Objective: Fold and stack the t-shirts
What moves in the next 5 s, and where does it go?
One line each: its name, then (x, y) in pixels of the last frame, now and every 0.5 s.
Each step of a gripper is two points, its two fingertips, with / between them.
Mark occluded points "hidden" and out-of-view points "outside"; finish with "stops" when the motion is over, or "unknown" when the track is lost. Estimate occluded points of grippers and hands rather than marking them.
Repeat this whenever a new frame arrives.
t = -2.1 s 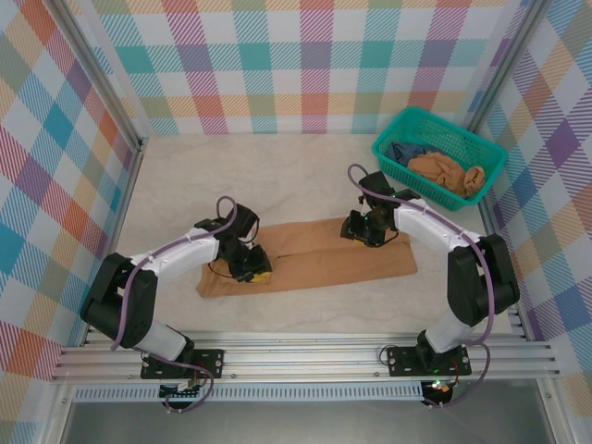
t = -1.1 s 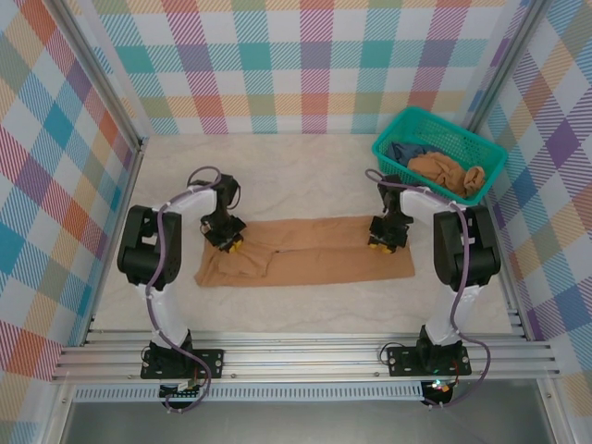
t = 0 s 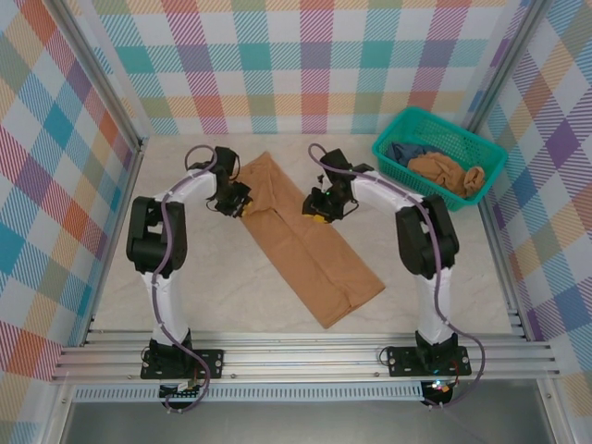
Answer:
tan t-shirt: (302, 241) (297, 225) (305, 217) (295, 219) (293, 219) (293, 219) (293, 219) (293, 219) (295, 220) (296, 224) (294, 214)
robot's left gripper: (246, 211)/(248, 207) (268, 178)/(271, 173) (280, 168)/(284, 160) (273, 188)/(277, 182) (248, 278)/(256, 273) (256, 300)/(262, 297) (258, 299)/(259, 299) (254, 292)/(266, 286) (253, 300)/(264, 295) (262, 303)/(263, 303) (269, 276)/(269, 276)
robot's right gripper: (305, 215)/(314, 218) (313, 208)/(320, 212) (324, 200)/(332, 205) (309, 201)/(317, 207) (319, 212)/(329, 219) (328, 287)/(339, 294) (319, 294)/(327, 299) (324, 296)/(324, 296) (328, 298)/(328, 298) (329, 302)/(329, 302) (321, 281)/(321, 281)

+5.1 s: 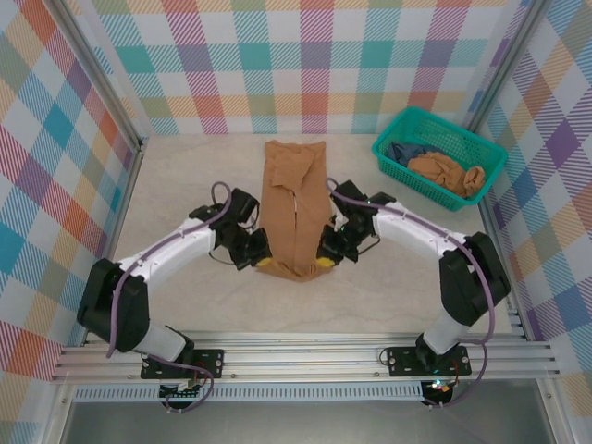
tan t-shirt: (294, 212) (294, 202) (294, 194) stops
robot's left gripper: (268, 260)/(268, 260) (262, 213)/(262, 213) (265, 193)/(270, 188) (256, 200)/(258, 198) (272, 215)/(272, 215) (255, 205)/(266, 196) (250, 254)/(261, 245) (252, 249)/(262, 240) (255, 236)/(264, 228) (254, 236)/(263, 228) (254, 239)/(262, 233)
robot's right gripper: (319, 262)/(319, 262) (319, 213)/(319, 213) (318, 191)/(322, 194) (325, 188)/(331, 192) (313, 211)/(314, 212) (319, 201)/(328, 207) (322, 240)/(334, 249) (322, 240)/(328, 245) (323, 237)/(323, 237) stops

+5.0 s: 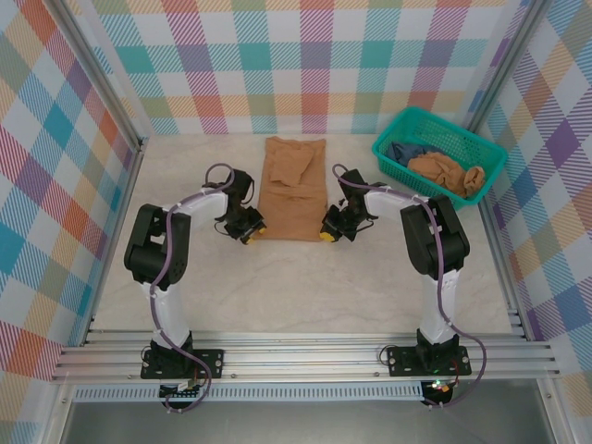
tan t-shirt: (293, 191) (300, 188) (297, 231) (299, 259) (297, 257) (296, 252) (296, 250) (290, 247) (277, 241) (263, 235) (259, 234)
robot's left gripper: (254, 239)/(262, 233) (262, 224)/(262, 224) (262, 273)/(262, 273) (261, 271)/(262, 271) (261, 245)/(262, 245) (258, 231)/(265, 223) (253, 218)/(258, 213) (271, 222)/(274, 219) (242, 202)/(254, 191) (250, 265)/(257, 242) (268, 266)/(270, 244)
robot's right gripper: (323, 237)/(323, 237) (324, 232)/(324, 232) (334, 279)/(334, 279) (341, 277)/(341, 277) (333, 240)/(333, 240) (325, 217)/(331, 222) (323, 211)/(329, 215) (322, 240)/(326, 242) (304, 225)/(308, 228) (285, 217)/(290, 223) (321, 206)/(327, 215)

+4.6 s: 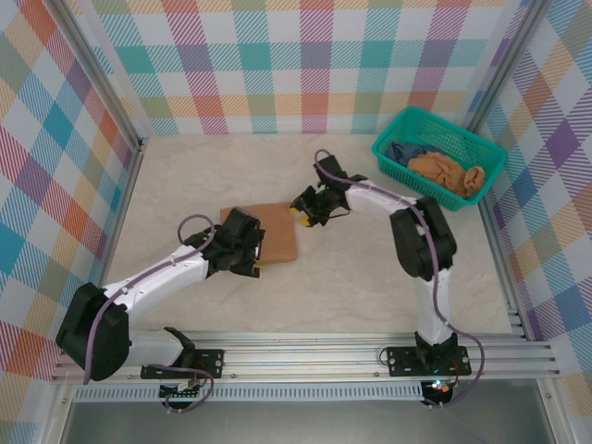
tan t-shirt: (260, 234) (259, 234) (239, 216) (206, 186) (179, 162) stops
robot's left gripper: (259, 265)/(262, 240) (269, 264)/(271, 245) (241, 238)/(239, 227) (199, 202)/(197, 192) (187, 185)/(188, 174) (183, 177)/(188, 146) (171, 202)/(194, 176) (177, 242)/(210, 234) (179, 224)/(210, 217) stops
robot's right gripper: (293, 212)/(299, 219) (324, 209)/(330, 218) (332, 216)/(337, 224) (337, 222)/(342, 230) (338, 223)/(343, 230) (337, 203)/(348, 214) (364, 190)/(390, 205) (394, 236)/(428, 240) (399, 216)/(430, 220) (396, 213)/(427, 215) (395, 212)/(425, 215)

